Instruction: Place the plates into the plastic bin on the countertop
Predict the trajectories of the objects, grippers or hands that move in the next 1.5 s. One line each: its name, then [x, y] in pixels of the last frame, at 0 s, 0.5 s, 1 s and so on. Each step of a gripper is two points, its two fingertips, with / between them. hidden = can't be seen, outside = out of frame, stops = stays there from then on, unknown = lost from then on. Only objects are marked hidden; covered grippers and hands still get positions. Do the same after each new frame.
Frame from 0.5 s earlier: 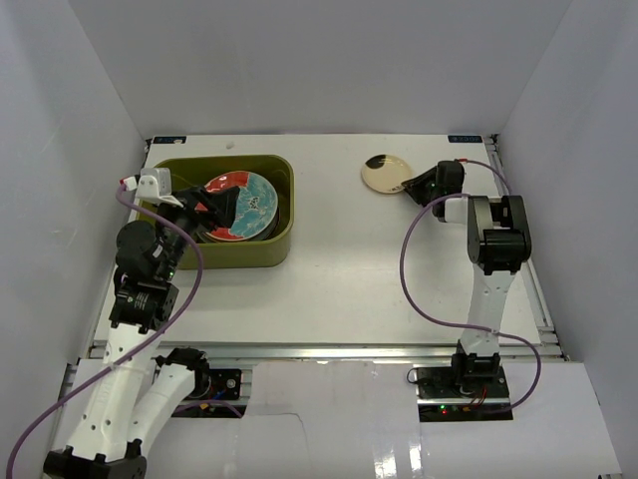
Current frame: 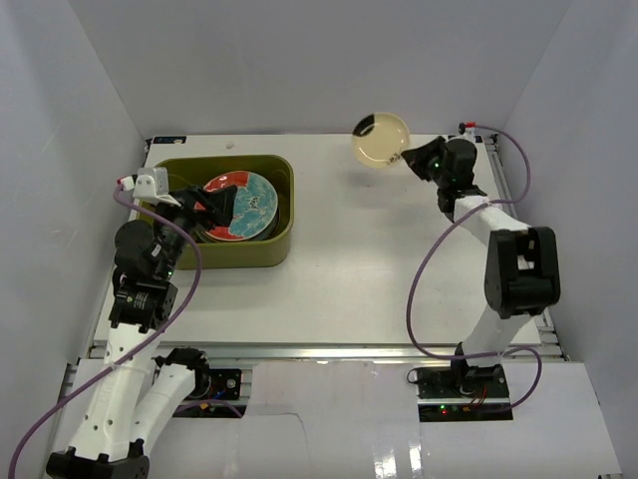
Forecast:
small cream plate with a dark patch: [381, 140] [240, 137] [228, 194] [237, 203]
robot's left gripper: [202, 185]/[234, 185] [181, 185]/[215, 182] [173, 187]/[208, 181] [176, 186]/[210, 181]
robot's right gripper: [402, 154]/[402, 154] [272, 135]/[272, 135] [254, 191]/[255, 191] [241, 188]/[267, 185]

